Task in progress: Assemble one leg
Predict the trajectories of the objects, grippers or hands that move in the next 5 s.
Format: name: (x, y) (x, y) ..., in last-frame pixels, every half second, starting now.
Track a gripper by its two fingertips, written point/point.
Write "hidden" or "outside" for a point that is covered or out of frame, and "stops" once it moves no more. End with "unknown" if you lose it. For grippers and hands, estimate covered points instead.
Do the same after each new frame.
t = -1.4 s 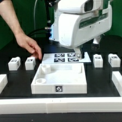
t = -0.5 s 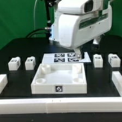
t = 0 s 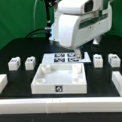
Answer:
white square tabletop: (60, 79) (60, 79) (60, 79) (60, 79) (60, 79) (60, 79) (60, 80) (60, 80) (63, 80) (83, 82) (91, 85)
gripper: (81, 58)/(93, 50) (65, 56)/(72, 49) (61, 57)/(67, 49) (59, 60)/(59, 53) (59, 65)/(59, 56) (56, 70)/(57, 61) (57, 67)/(57, 65) (57, 66)/(57, 65) (61, 67)/(61, 66) (76, 68)/(76, 67) (82, 72)/(82, 71)

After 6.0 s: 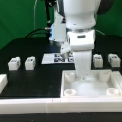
gripper: (83, 77)/(82, 67) (84, 70)/(84, 61) (82, 62)/(84, 54) (76, 63)/(88, 55) (89, 56)/(107, 54) (103, 53)/(121, 51) (100, 52)/(118, 50) (100, 49)/(117, 48) (107, 50)/outside (110, 53)/outside (109, 60)/outside

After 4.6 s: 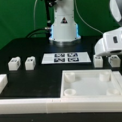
white table leg: (114, 60) (114, 60) (114, 60) (115, 60) (112, 49) (105, 38) (99, 36) (100, 38) (101, 40) (103, 44) (109, 52)
gripper: (110, 55)/outside (108, 60)/outside (111, 61)/(120, 60) (113, 60)/(120, 59) (109, 46)/(116, 46) (98, 35)/(107, 34) (95, 37)/(105, 36) (94, 37)/(104, 36) (96, 35)/(107, 33) (96, 36)/(107, 34) (102, 42)/(114, 40)

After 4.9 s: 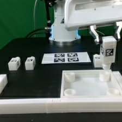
white table leg: (108, 52) (112, 54) (111, 58) (111, 63) (112, 68) (113, 73) (114, 75) (114, 79) (114, 80) stops
gripper: (102, 42)/(113, 41) (106, 46)/(117, 44) (105, 49)/(116, 47) (107, 53)/(119, 51) (106, 60)/(117, 58) (107, 65)/(118, 63) (109, 66)/(120, 65) (108, 71)/(120, 69) (106, 71)/(120, 69) (101, 70)/outside (102, 66)/outside

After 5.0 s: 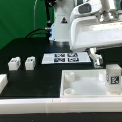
gripper: (102, 66)/outside (103, 64)/outside (103, 67)/outside (100, 75)/outside (102, 76)/outside (107, 75)/(118, 73) (106, 75)/(118, 74) (105, 74)/(115, 77) (107, 73)/(111, 77) (106, 71)/(114, 80) (107, 71)/outside

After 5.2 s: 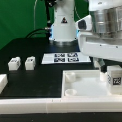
gripper: (105, 72)/outside (105, 75)/outside (102, 79)/outside (106, 77)/(119, 74) (107, 77)/(119, 75) (107, 76)/(119, 77) (108, 74)/(116, 78) (113, 74)/(116, 79) (111, 71)/(120, 82) (106, 74)/outside (104, 76)/outside

